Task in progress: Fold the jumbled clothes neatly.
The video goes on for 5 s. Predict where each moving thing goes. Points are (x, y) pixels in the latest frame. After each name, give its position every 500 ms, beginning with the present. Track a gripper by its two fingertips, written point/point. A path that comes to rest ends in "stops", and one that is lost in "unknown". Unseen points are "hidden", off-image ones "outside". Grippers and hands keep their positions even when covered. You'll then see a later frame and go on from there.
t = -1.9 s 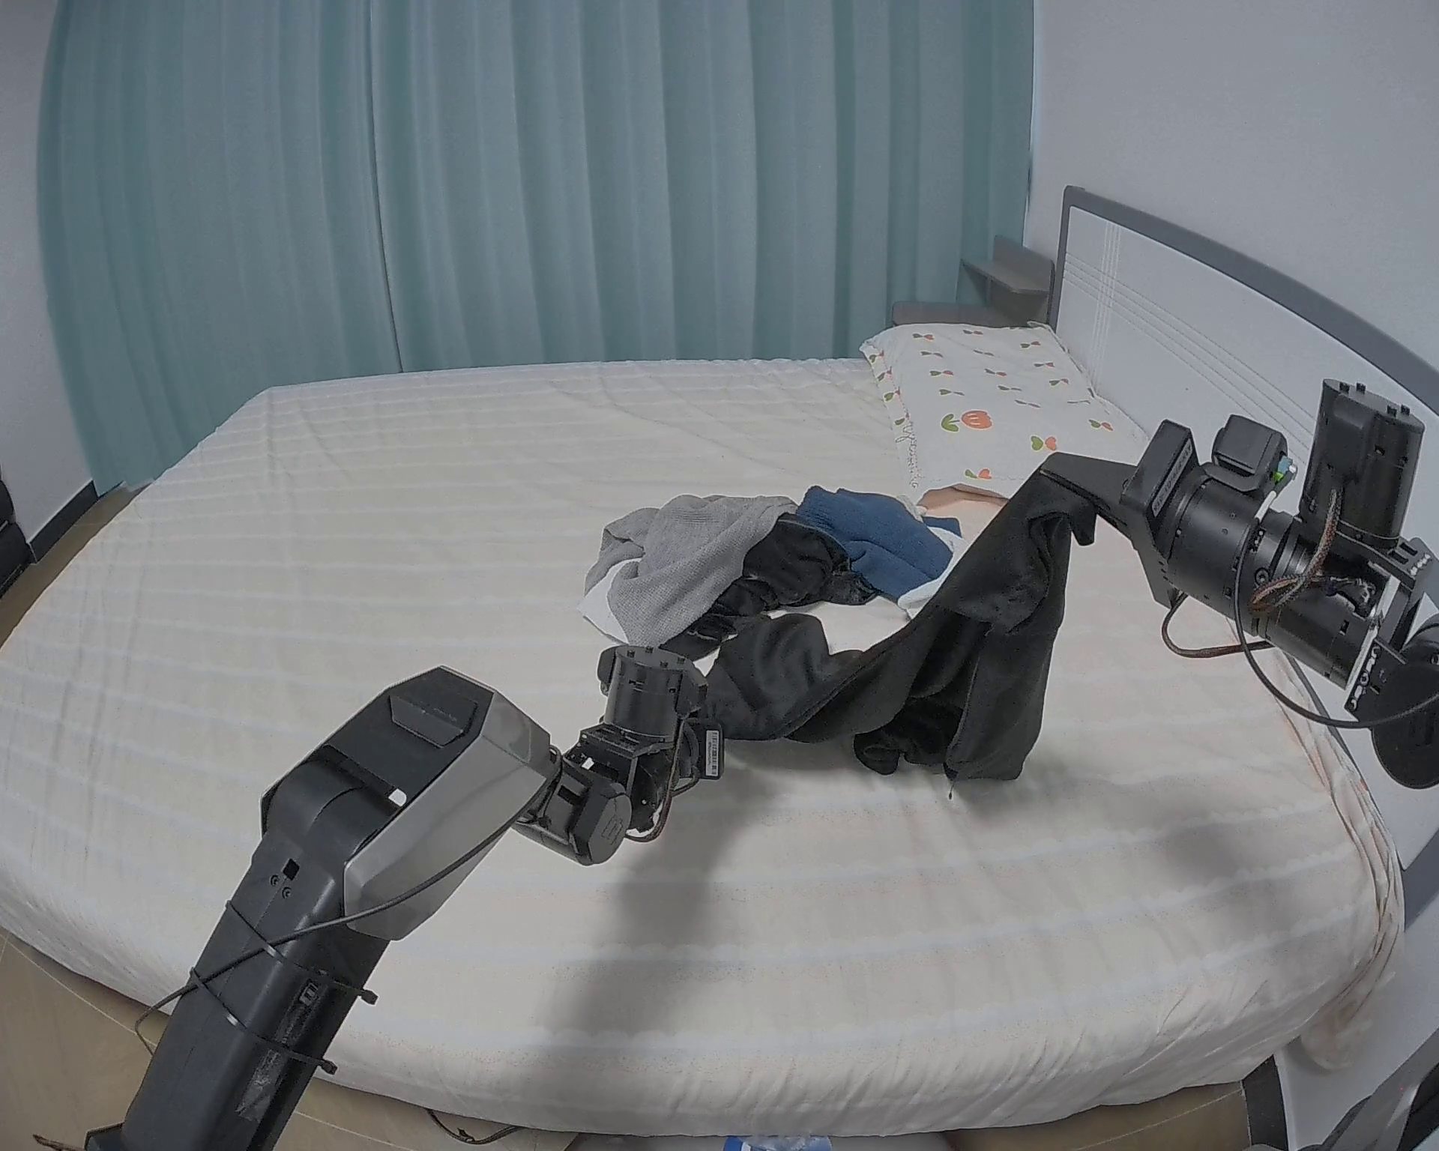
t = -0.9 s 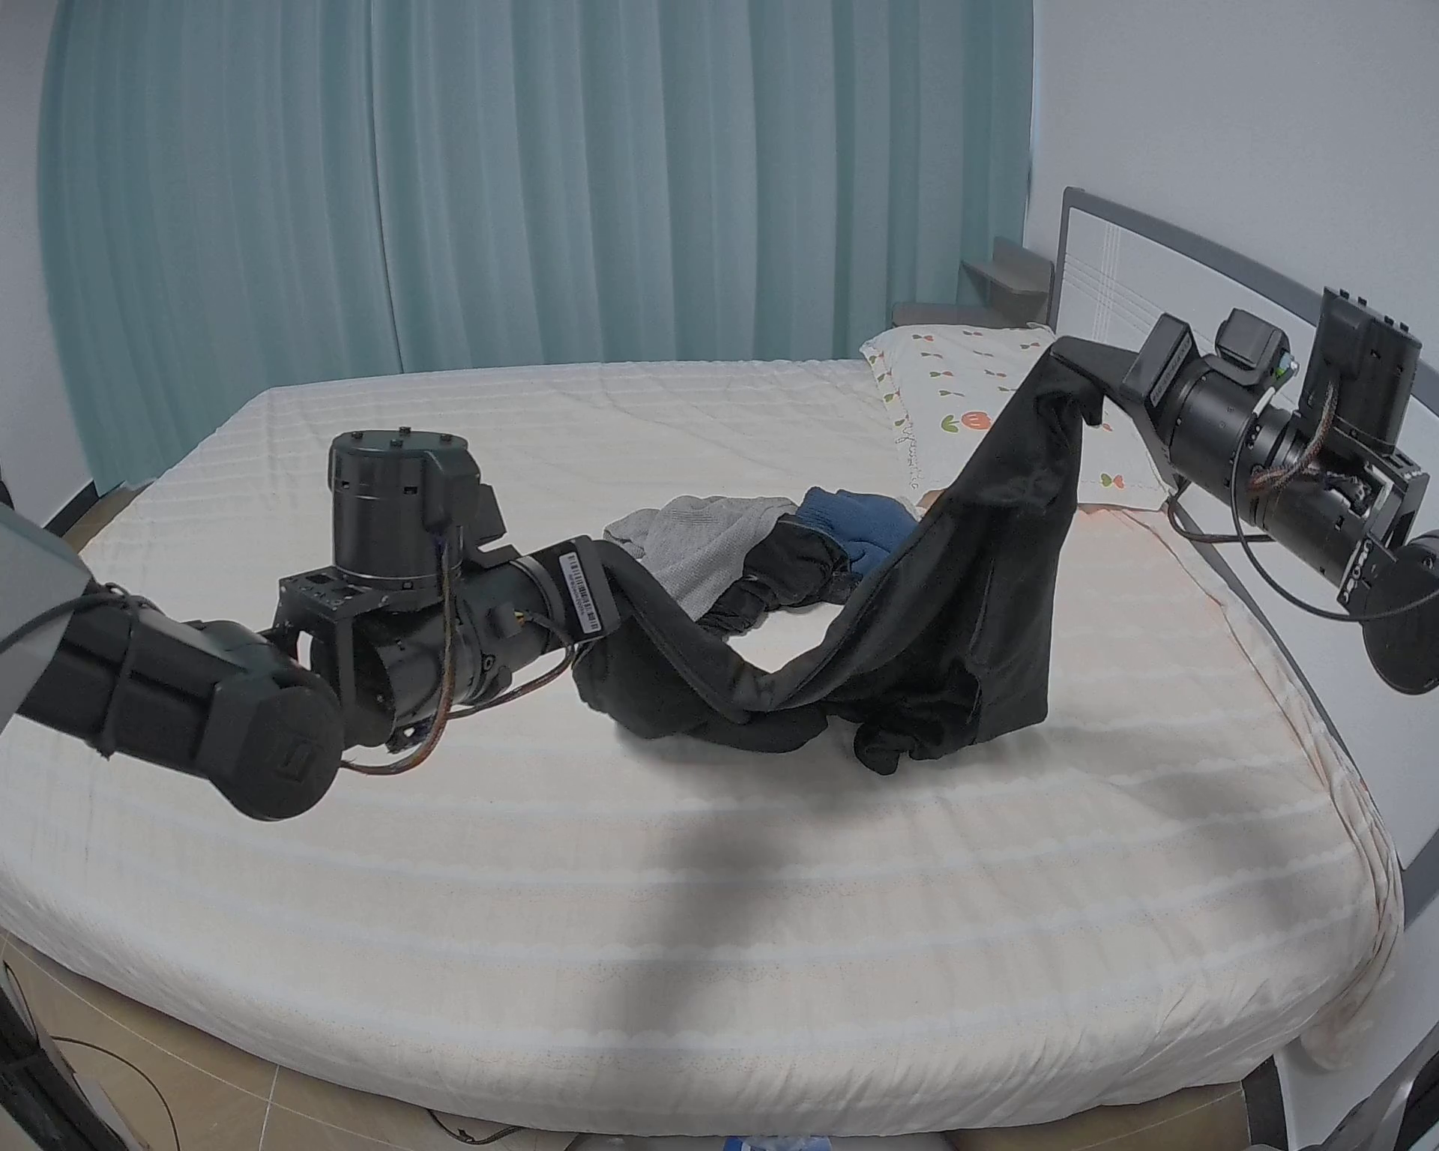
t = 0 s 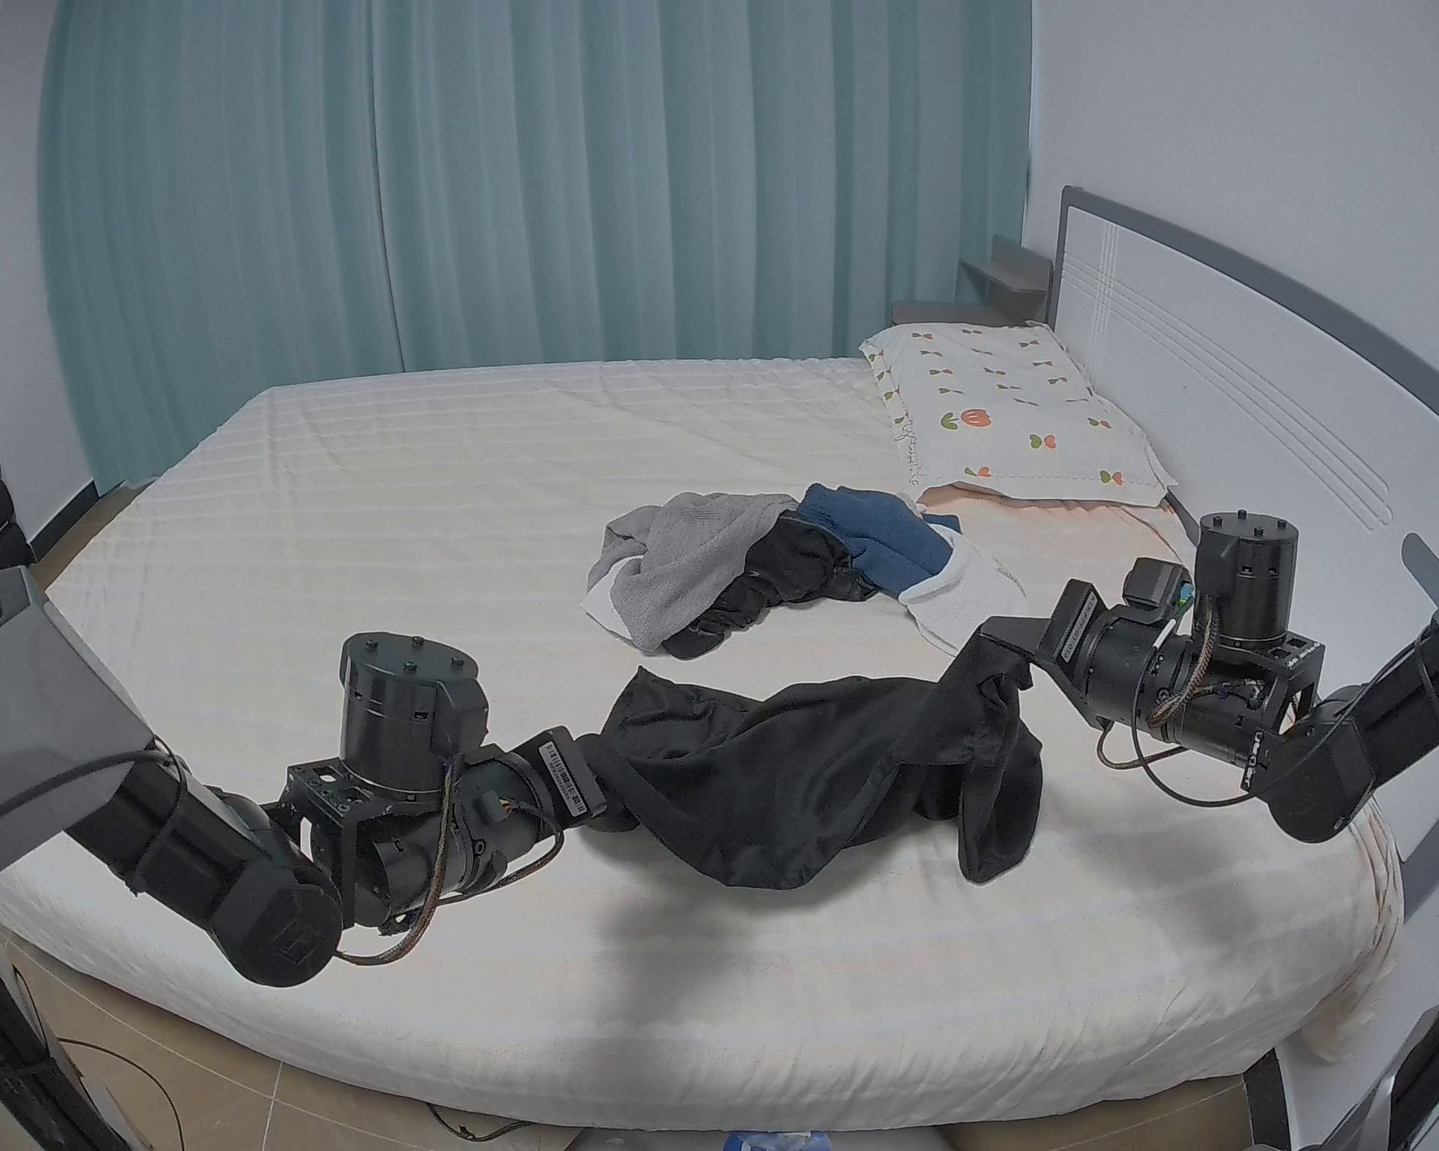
black T-shirt: (836, 764) (843, 764) (853, 764) (863, 762) (871, 758) (869, 758) (868, 762) (870, 768) (872, 745) (872, 678) (849, 676)
robot's left gripper: (585, 772)/(591, 769) (573, 756)/(579, 753) (557, 741)/(563, 738) (536, 722)/(542, 719) (522, 711)/(527, 707) (511, 701)/(517, 697) (509, 702)/(515, 698) (524, 706)/(529, 702) (544, 729)/(551, 725) (480, 636)/(487, 631) (456, 425)/(461, 418)
robot's right gripper: (991, 616)/(995, 620) (981, 620)/(984, 624) (984, 609)/(988, 612) (984, 619)/(988, 622) (990, 585)/(994, 588) (991, 573)/(995, 577) (986, 574)/(989, 578) (999, 597)/(1003, 601) (1080, 594)/(1084, 598) (1244, 371)/(1246, 378) (1197, 228)/(1201, 235)

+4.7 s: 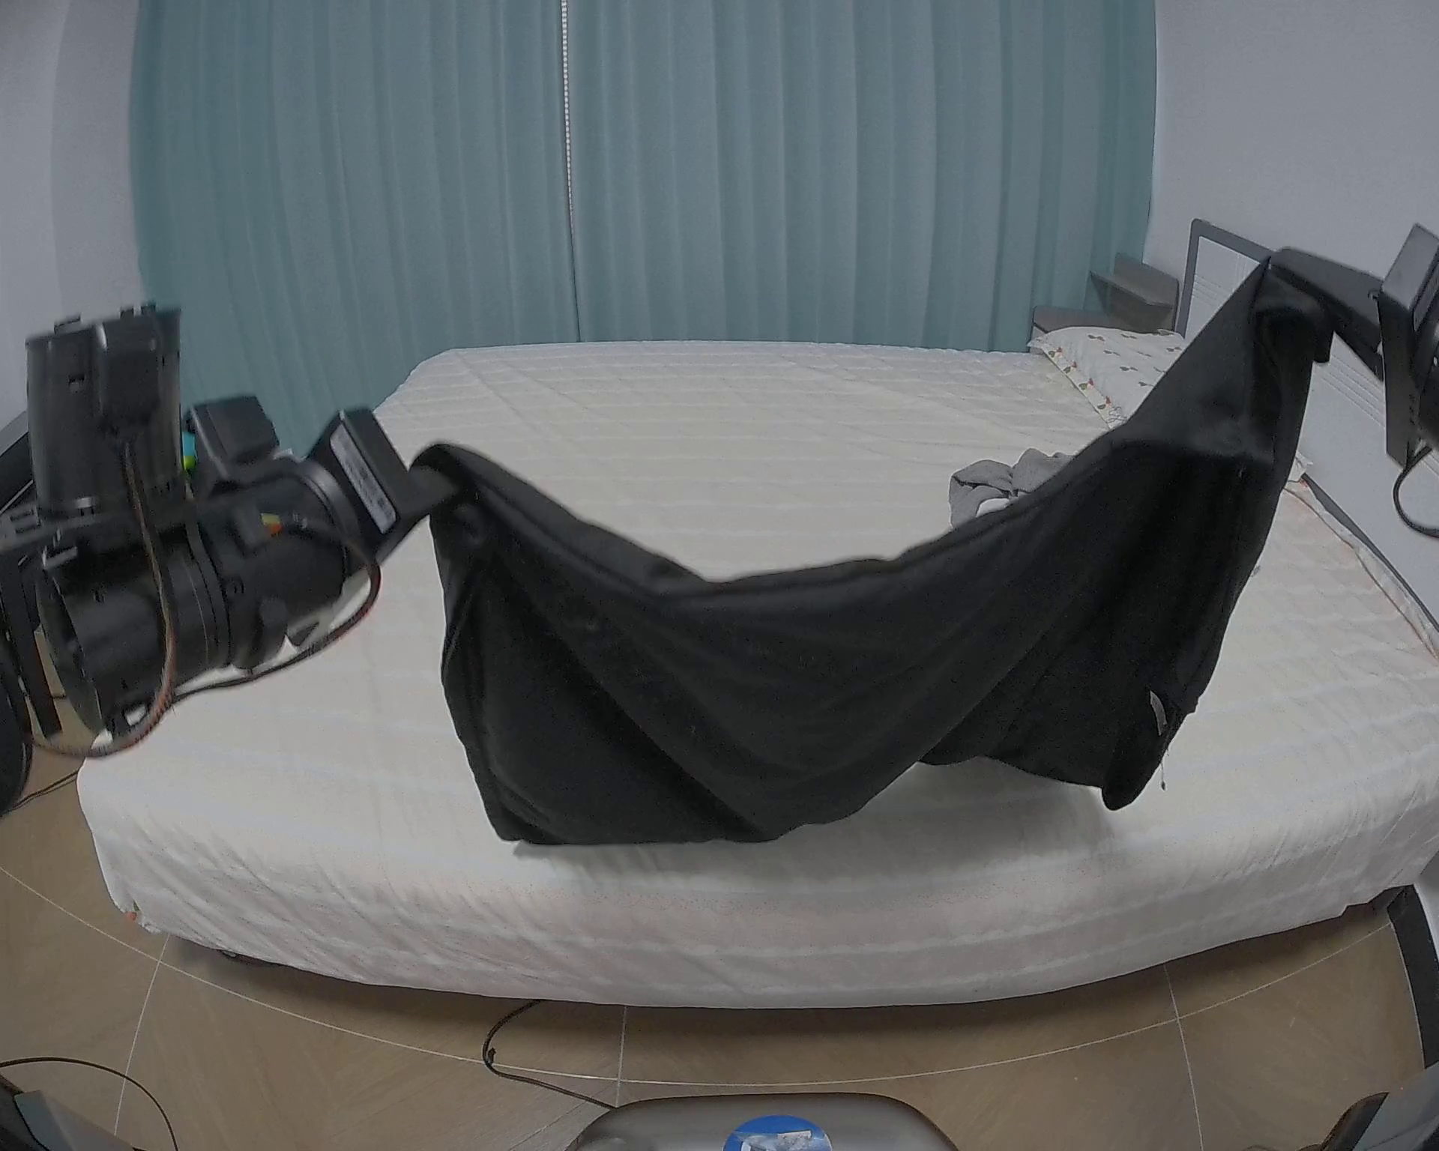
black T-shirt: (872, 652) (833, 691) (807, 736) (802, 788) (796, 841) stops
robot's left gripper: (448, 494)/(454, 487) (490, 447)/(495, 442) (546, 495)/(550, 490) (583, 590)/(587, 586) (555, 676)/(625, 619) (504, 704)/(572, 645) (524, 728)/(593, 662) (474, 735)/(537, 659) (469, 800)/(528, 720) (469, 829)/(526, 745) (463, 848)/(522, 767)
robot's right gripper: (1289, 245)/(1291, 254) (1139, 254)/(1143, 260) (1044, 356)/(1048, 361) (1002, 503)/(1006, 507) (971, 582)/(1038, 630) (1025, 583)/(1088, 632) (993, 658)/(1066, 696) (965, 687)/(1042, 718) (954, 696)/(1034, 722) (992, 722)/(996, 724) (1044, 680)/(1048, 682)

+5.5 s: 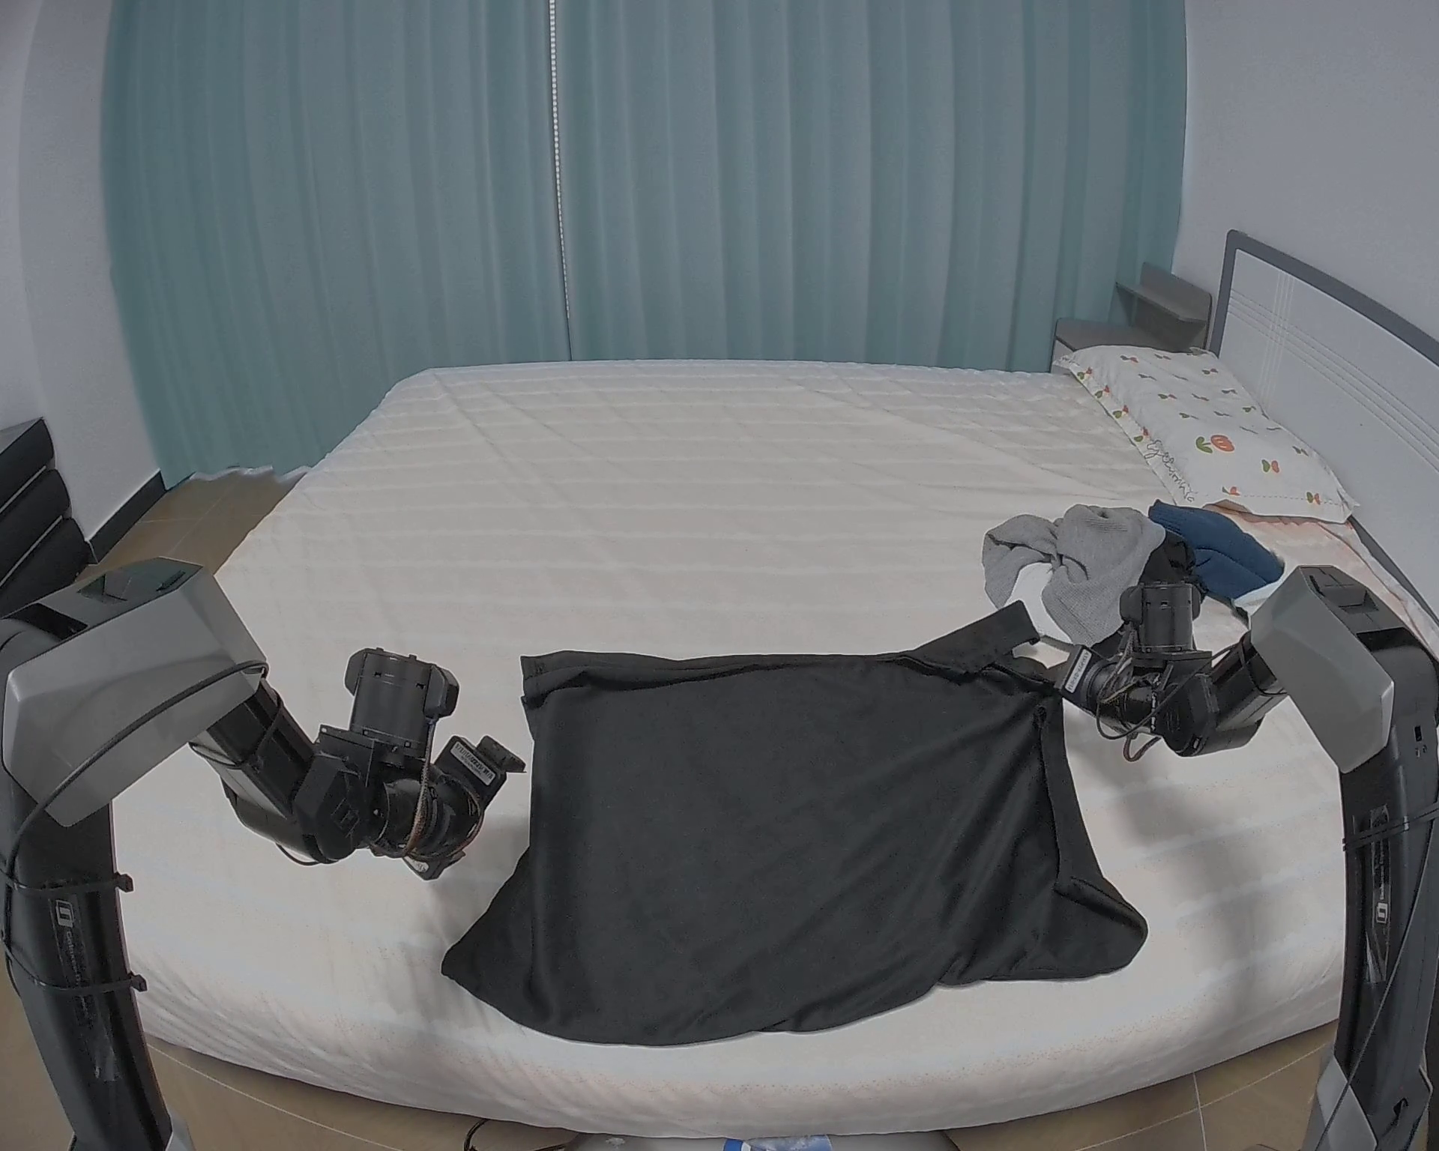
black T-shirt: (796, 830) (796, 830) (797, 830) (799, 830) (802, 830) (803, 814) (803, 789) (803, 771) stops
robot's left gripper: (461, 850)/(519, 769) (461, 857)/(520, 776) (465, 866)/(525, 786) (466, 871)/(526, 791) (464, 877)/(526, 800) (462, 879)/(531, 802) (463, 907)/(538, 834) (450, 917)/(525, 848) (477, 881)/(483, 874) (444, 856)/(448, 851) (442, 857)/(446, 853)
robot's right gripper: (1053, 666)/(1089, 690) (1045, 731)/(1112, 762) (1041, 823)/(1117, 827) (1101, 850)/(1176, 842) (1185, 840)/(1248, 845) (1164, 806)/(1213, 841) (1162, 825)/(1201, 867) (1158, 825)/(1197, 864) (1142, 836)/(1189, 872) (1078, 799)/(1132, 832) (1082, 788)/(1085, 790)

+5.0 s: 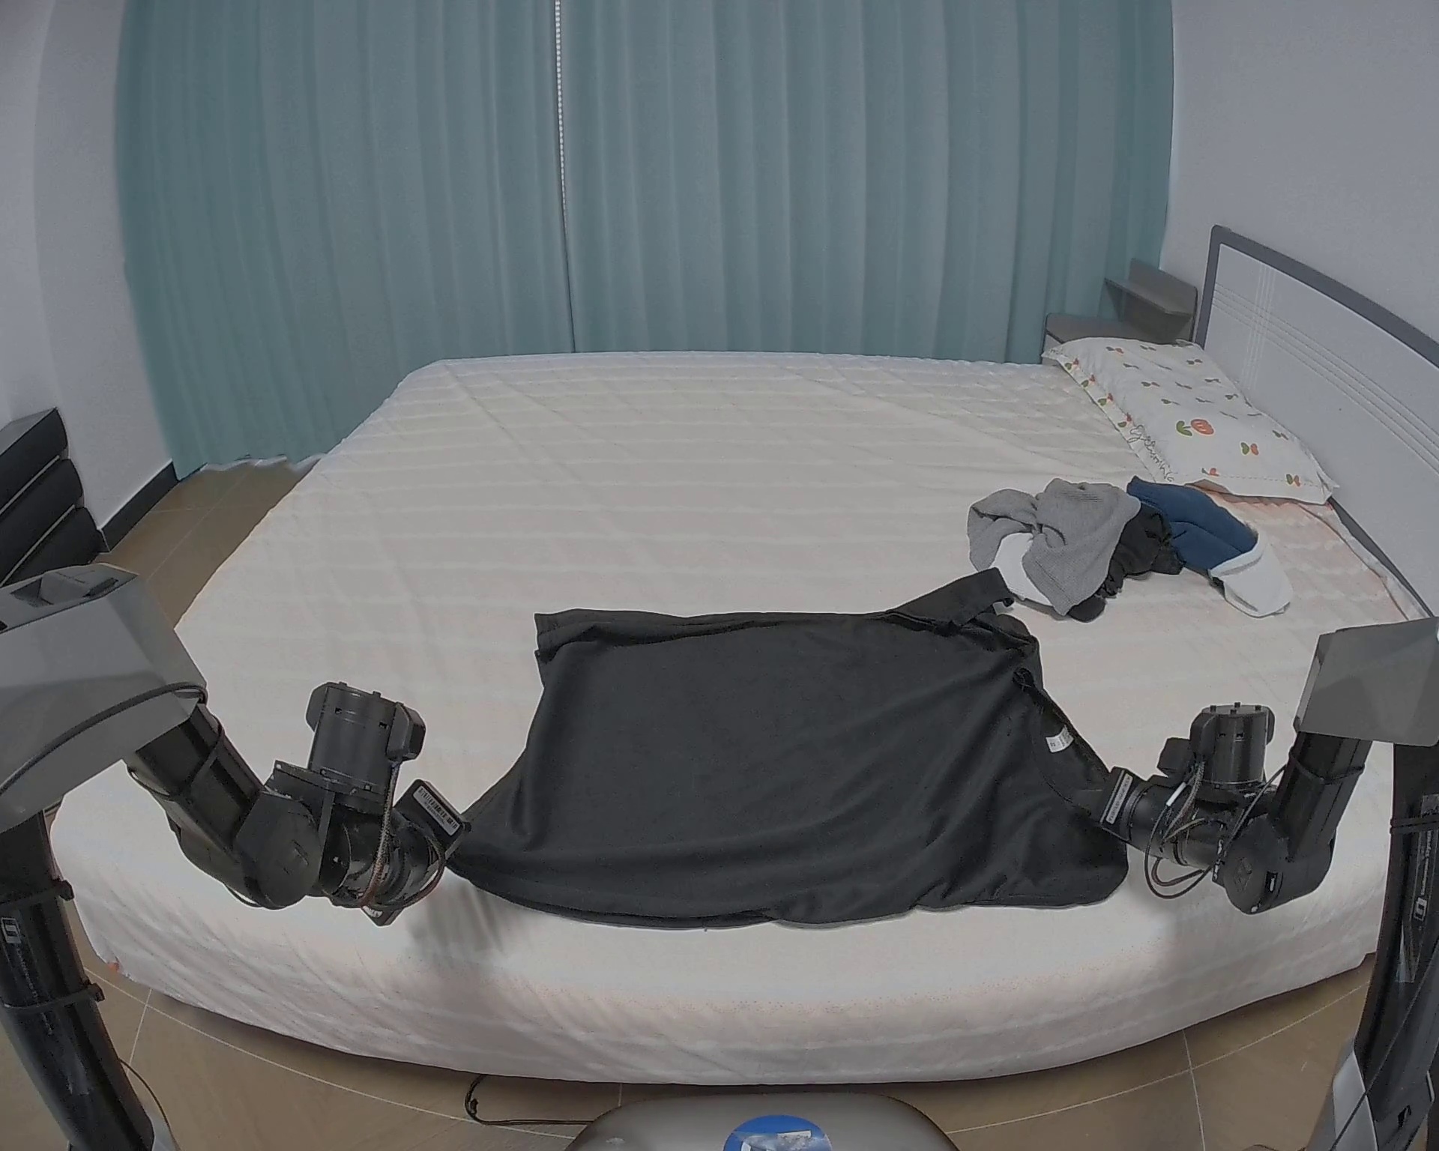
black T-shirt: (805, 762) (805, 762) (804, 761) (802, 753) (794, 724) (778, 715) (780, 715) (782, 715) (788, 721) (796, 728) (804, 747)
robot's left gripper: (442, 857)/(446, 853) (442, 858)/(446, 854) (447, 865)/(451, 861) (440, 845)/(444, 841) (420, 788)/(423, 783) (424, 801)/(426, 796) (426, 810)/(428, 805) (428, 817)/(431, 812) (428, 818)/(431, 813) (429, 825)/(432, 820) (434, 865)/(437, 861)
robot's right gripper: (1082, 788)/(1085, 790) (1070, 793)/(1125, 823) (1070, 809)/(1125, 842) (1080, 759)/(1084, 762) (1052, 650)/(1055, 653) (1020, 648)/(1036, 663) (1014, 646)/(1064, 698) (998, 755)/(1057, 794) (965, 763)/(1027, 795) (1025, 789)/(1028, 791) (1116, 840)/(1119, 842)

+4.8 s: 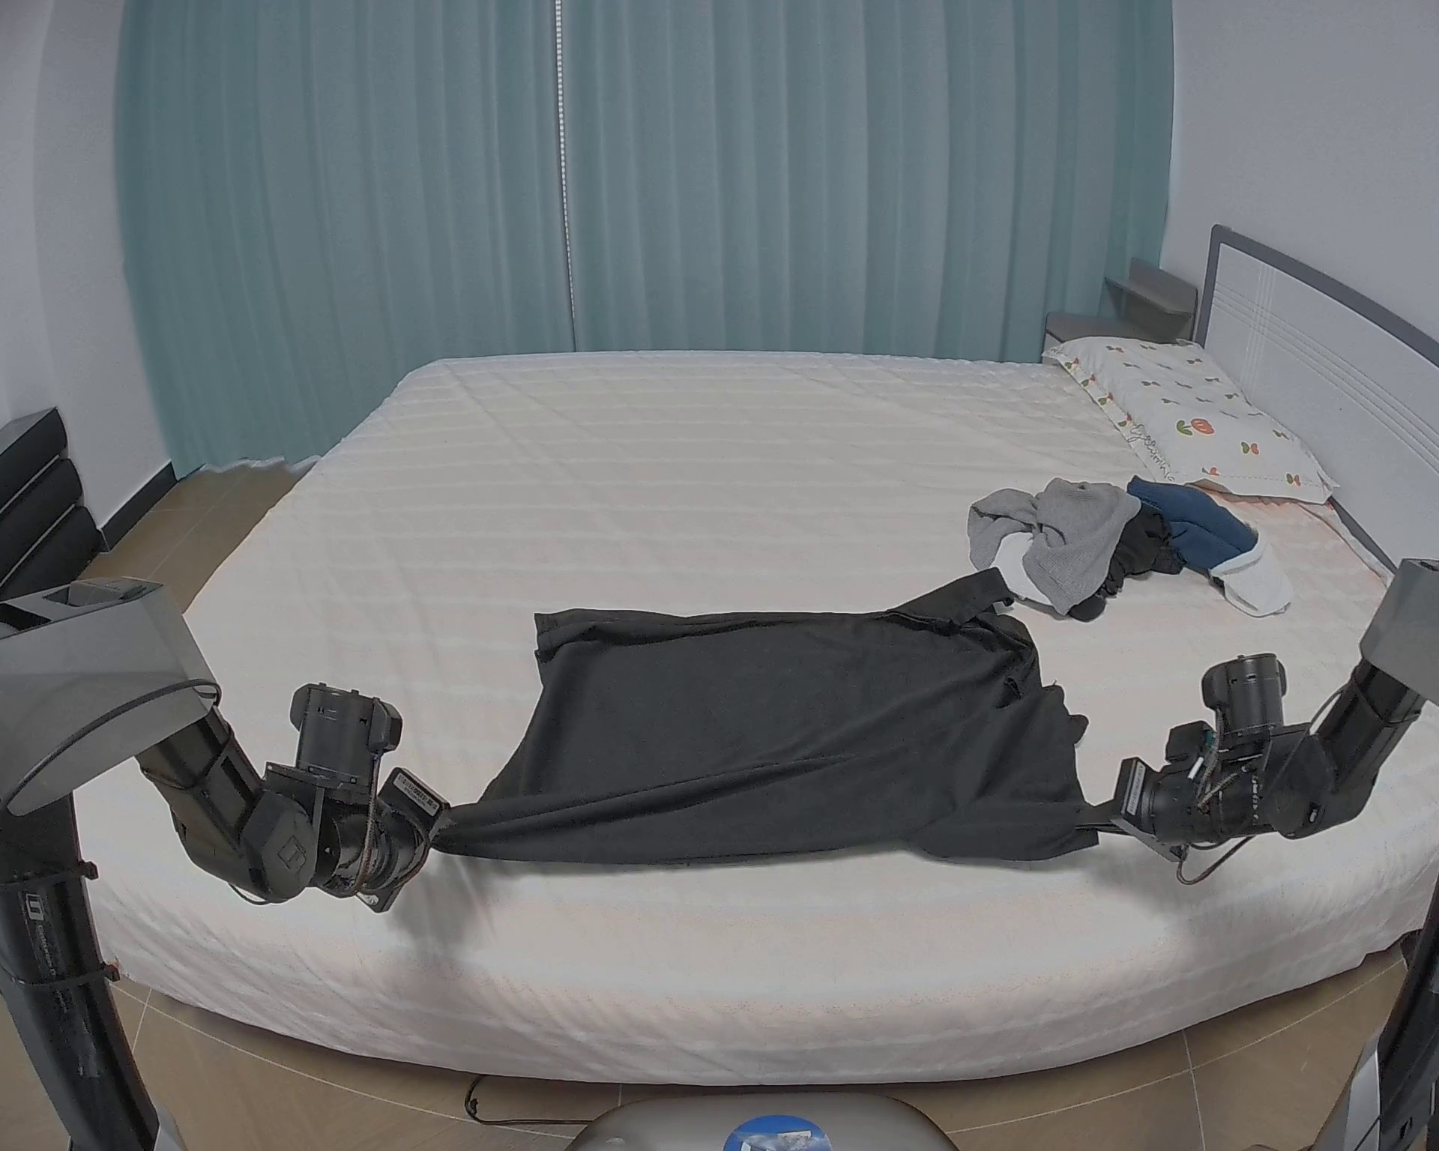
black T-shirt: (801, 733) (809, 769) (814, 794) (814, 801) (814, 805) (814, 805) (807, 805) (767, 811) (759, 841) (758, 864) (758, 868)
robot's left gripper: (429, 841)/(432, 836) (444, 898)/(448, 894) (446, 956)/(451, 953) (447, 969)/(460, 962) (419, 975)/(508, 924) (447, 961)/(532, 899) (452, 960)/(537, 897) (461, 952)/(546, 884) (459, 933)/(541, 859) (440, 904)/(513, 824) (423, 860)/(486, 775)
robot's right gripper: (1081, 810)/(1084, 813) (1140, 870)/(1144, 872) (1160, 910)/(1164, 911) (1157, 910)/(1174, 915) (1147, 841)/(1178, 892) (1163, 827)/(1188, 884) (1161, 828)/(1186, 885) (1160, 826)/(1186, 883) (1165, 763)/(1187, 835) (1144, 730)/(1163, 800) (1125, 768)/(1147, 838)

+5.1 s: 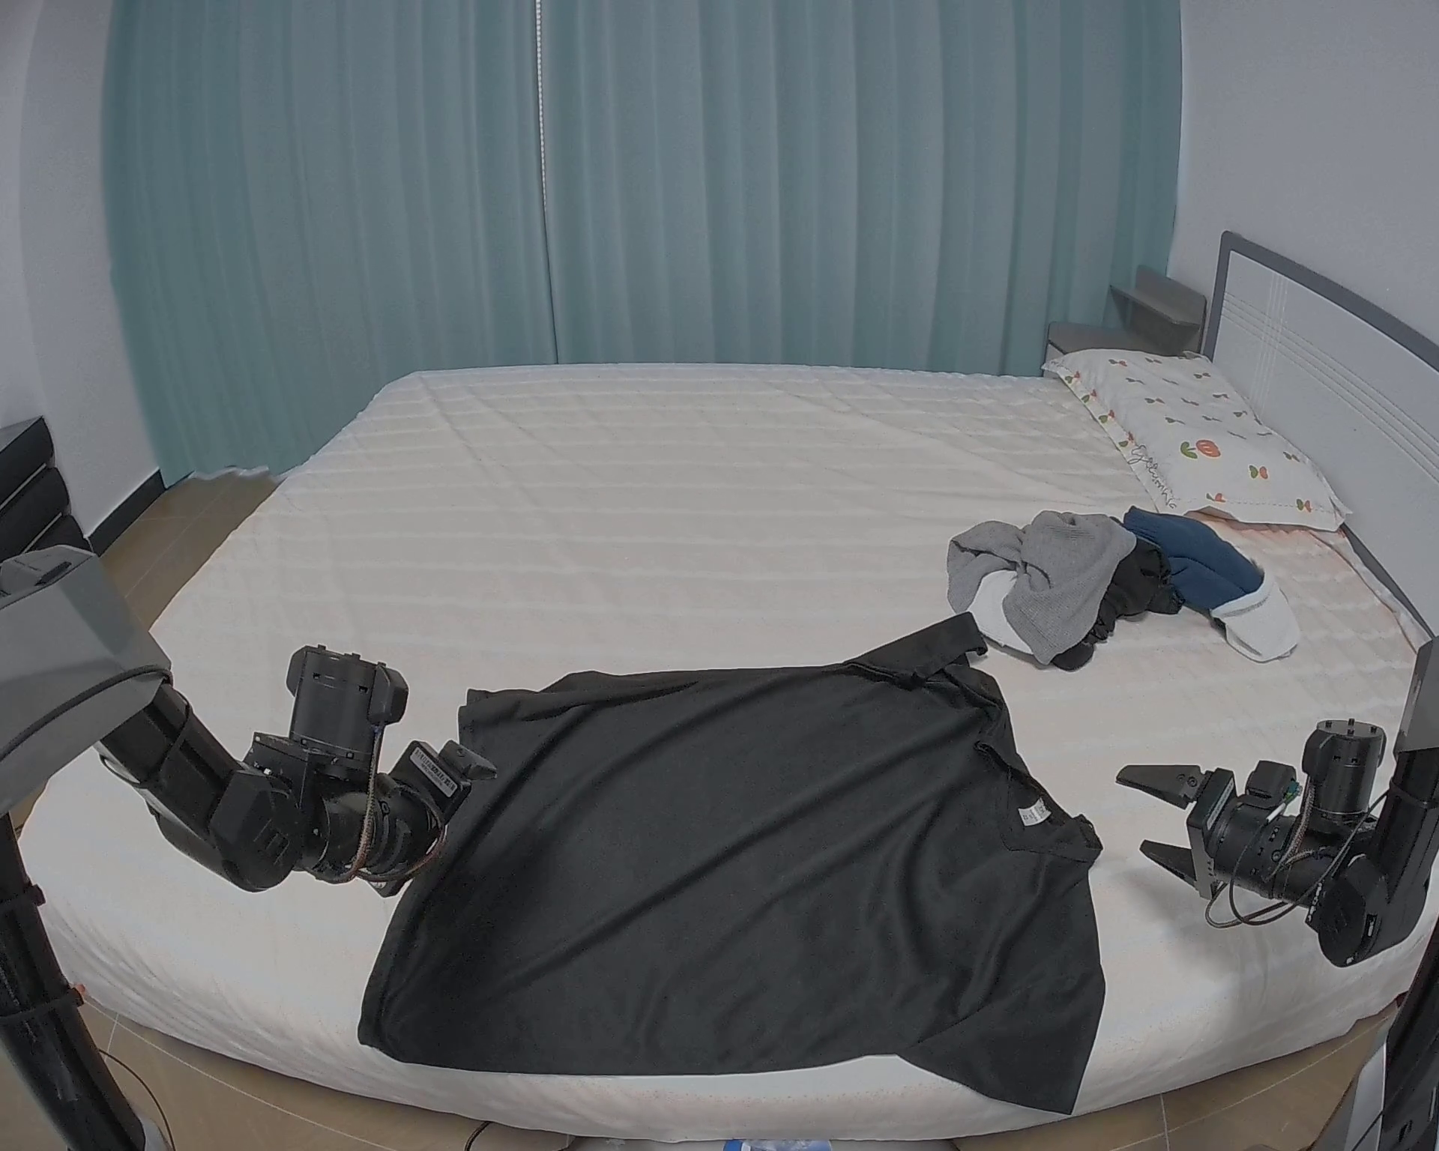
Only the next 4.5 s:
black T-shirt: (758, 868) (755, 872) (755, 868) (755, 868) (755, 867) (746, 863) (731, 859) stops
robot's left gripper: (424, 859)/(486, 773) (415, 802)/(475, 718) (436, 721)/(493, 645) (438, 701)/(491, 633) (455, 717)/(504, 657) (464, 666)/(467, 662) (433, 644)/(435, 640) (423, 644)/(425, 641) (409, 700)/(449, 628) (424, 707)/(457, 626)
robot's right gripper: (1126, 767)/(1147, 836) (1121, 778)/(1143, 847) (1117, 783)/(1140, 851) (1111, 792)/(1134, 858) (1099, 810)/(1123, 875) (1098, 812)/(1122, 878) (1098, 813)/(1122, 878) (1098, 812)/(1123, 878) (1109, 751)/(1133, 815) (983, 669)/(1033, 733)

